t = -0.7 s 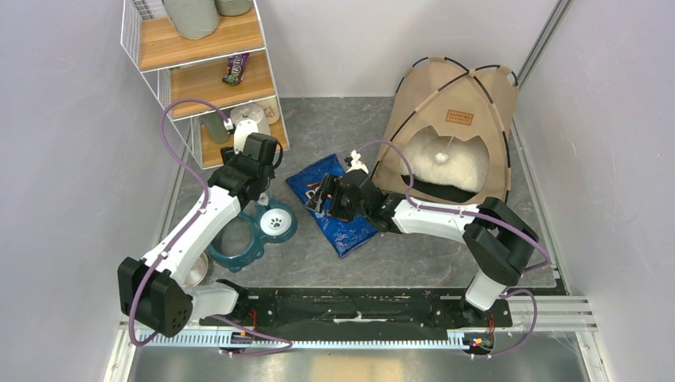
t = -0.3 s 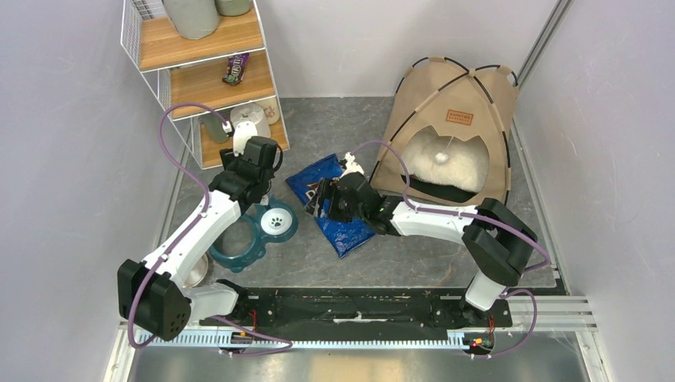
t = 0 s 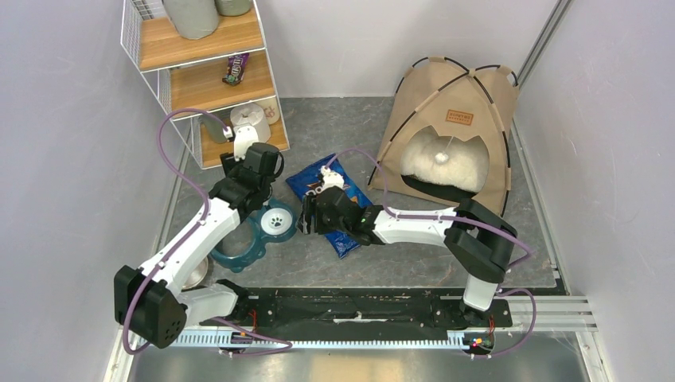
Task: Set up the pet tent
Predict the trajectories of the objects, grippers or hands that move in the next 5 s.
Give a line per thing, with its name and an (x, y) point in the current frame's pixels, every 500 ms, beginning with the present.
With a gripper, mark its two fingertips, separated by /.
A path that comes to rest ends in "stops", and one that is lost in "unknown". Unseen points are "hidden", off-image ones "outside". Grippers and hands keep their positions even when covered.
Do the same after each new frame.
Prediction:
teal pet feeder with water bottle: (252, 232) (252, 234) (256, 229) (264, 217) (272, 207) stops
steel bowl: (192, 270) (192, 270) (192, 270) (192, 270) (192, 270) hidden (192, 270) (192, 269) (192, 267) (203, 255) (228, 232)
robot's left gripper: (237, 175)/(259, 169) (239, 182)/(267, 176) (238, 178)/(268, 171) (227, 166)/(259, 158) (218, 173)/(250, 163) (204, 217)/(233, 201) (178, 240)/(194, 221) (186, 261)/(196, 241) (195, 255)/(197, 248) (190, 241)/(190, 241) (219, 205)/(219, 205)
robot's right gripper: (298, 224)/(318, 221) (289, 217)/(303, 215) (293, 218)/(304, 216) (305, 208)/(308, 208) (312, 199)/(320, 199) (303, 187)/(320, 187) (320, 184)/(337, 186) (327, 186)/(345, 188) (331, 184)/(348, 186) (334, 185)/(351, 188) (338, 181)/(356, 184)

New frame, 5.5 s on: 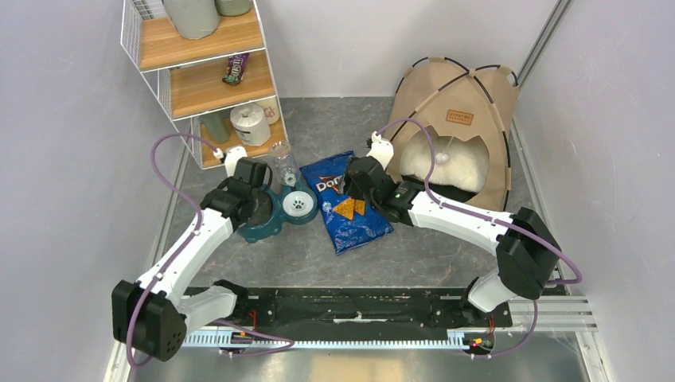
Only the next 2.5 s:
robot's left gripper: (251, 196)/(251, 196) (259, 193)/(259, 193) (264, 194)/(264, 194) (260, 197)/(270, 194) (250, 195)/(270, 188) (219, 207)/(242, 199)
robot's right gripper: (341, 181)/(359, 184) (342, 179)/(360, 183) (343, 179)/(360, 183) (343, 179)/(361, 182) (353, 183)/(380, 184) (409, 189)/(443, 189)

